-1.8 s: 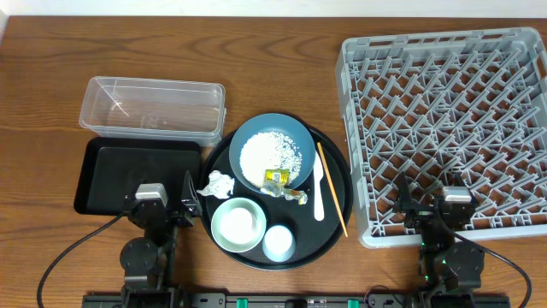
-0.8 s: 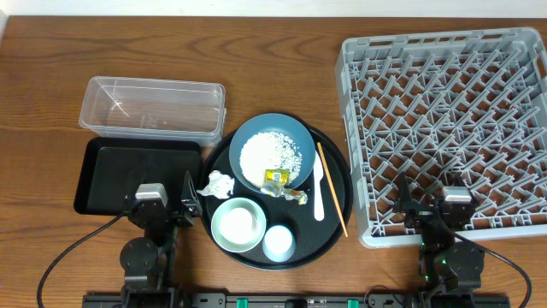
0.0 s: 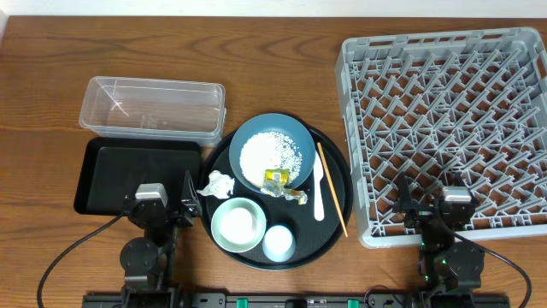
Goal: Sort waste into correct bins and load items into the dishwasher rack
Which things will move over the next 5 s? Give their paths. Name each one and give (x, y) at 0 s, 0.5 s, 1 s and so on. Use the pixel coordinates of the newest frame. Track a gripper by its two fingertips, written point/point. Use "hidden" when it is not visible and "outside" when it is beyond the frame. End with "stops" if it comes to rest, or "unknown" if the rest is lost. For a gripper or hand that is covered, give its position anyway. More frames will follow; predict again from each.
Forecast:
yellow snack wrapper: (281, 186) (281, 186) (281, 186) (281, 186) (281, 186) (281, 186) (281, 173) (253, 154) (218, 134) (189, 118) (187, 117)
robot's left gripper: (154, 177)/(194, 177) (156, 183)/(195, 181) (149, 178)/(192, 173) (170, 168)/(208, 161) (242, 182)/(275, 174) (274, 197)/(300, 187) (284, 189)/(285, 188) (204, 98)/(205, 97) (164, 99)/(174, 92) (172, 158)/(195, 143) (210, 187)/(233, 177)

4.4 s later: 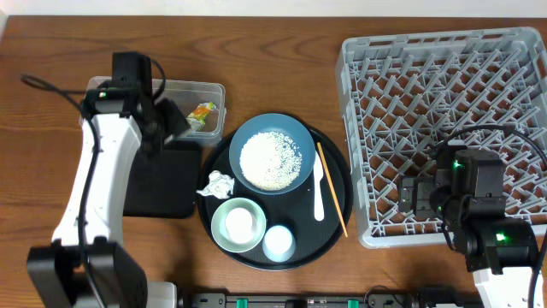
crumpled white napkin: (218, 185) (218, 185) (218, 185) (220, 187) hidden hidden hidden hidden (179, 121) stops
robot's left gripper: (168, 143)/(190, 128) (205, 186)/(229, 174) (214, 190)/(236, 180) (223, 187)/(234, 183) (228, 191)/(229, 191) (212, 130)/(213, 130) (181, 103)/(182, 102) (165, 111)/(175, 105) (148, 150)/(186, 130) (119, 198)/(154, 168) (120, 200)/(155, 169)
robot's right gripper: (399, 182)/(447, 181) (399, 182)/(447, 182) (399, 184)/(447, 184) (399, 184)/(447, 184) (399, 185)/(447, 184) (399, 185)/(447, 184) (399, 185)/(447, 184) (399, 186)/(446, 185) (384, 183)/(424, 180) (307, 208)/(341, 184) (268, 241)/(299, 212)

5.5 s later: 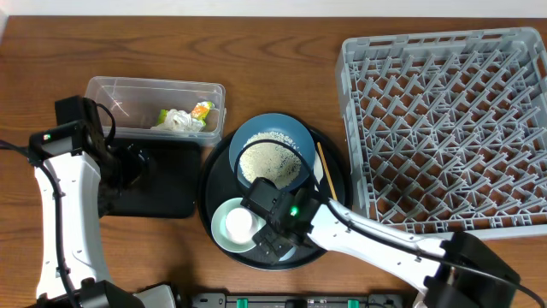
light blue cup: (279, 243) (282, 242) (326, 186) (400, 149) (447, 137) (444, 145) (444, 145) (444, 146) (446, 144) (459, 132) hidden
robot's right gripper: (266, 247)/(294, 223) (272, 244)/(293, 227) (325, 184)/(353, 175) (474, 136)/(503, 146) (475, 139)/(504, 150) (472, 138)/(503, 149) (442, 126)/(473, 132) (433, 134)/(463, 140) (436, 138)/(458, 143) (451, 120)/(474, 125) (540, 119)/outside

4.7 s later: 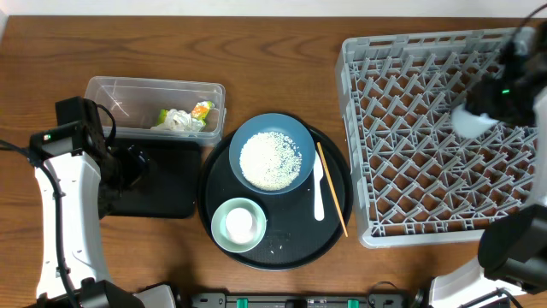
light blue cup: (473, 118) hidden hidden (543, 150) (538, 156) (537, 157) (537, 155) (536, 155) (535, 155) (535, 156) hidden
robot's right gripper: (476, 107)/(501, 113) outside outside outside outside (530, 135)/outside (523, 116)/outside (536, 143)/(545, 150) (545, 140)/outside (540, 139)/outside (444, 113)/(469, 120)

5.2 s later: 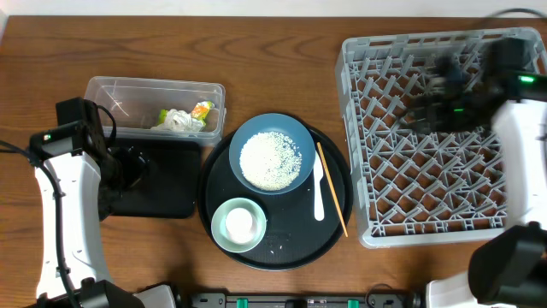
pale pink cup: (238, 224) (238, 224) (238, 224) (238, 224) (238, 226) (239, 228) (253, 170) (398, 121) (491, 97) (506, 113) (515, 124)
robot's right gripper: (390, 123)/(416, 121) (282, 181)/(302, 152) (240, 224)/(254, 190) (232, 242)/(246, 209) (235, 233)/(245, 212) (237, 233)/(247, 213) (255, 171)/(269, 152) (403, 88)/(428, 84) (515, 93)/(540, 100) (518, 109)/(542, 117) (516, 116)/(540, 124)

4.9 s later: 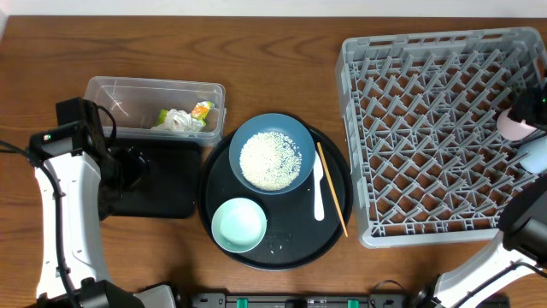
pale pink cup: (515, 123) (516, 125) (516, 124) (513, 125) (512, 124) (512, 118) (512, 112) (511, 117) stops
robot's left gripper: (121, 203)/(156, 172) (121, 203)/(156, 172) (121, 203)/(156, 172) (121, 203)/(156, 172) (121, 203)/(156, 172) (121, 203)/(156, 172) (121, 203)/(156, 172) (121, 203)/(156, 172) (121, 203)/(156, 172) (121, 203)/(156, 172) (140, 194)/(177, 168)
robot's right gripper: (517, 116)/(540, 124) (512, 110)/outside (513, 107)/outside (502, 114)/(534, 126) (516, 113)/(535, 120) (535, 97)/outside (518, 102)/(538, 110) (504, 103)/(537, 116) (518, 83)/outside (432, 89)/(468, 94) (343, 122)/(376, 112)

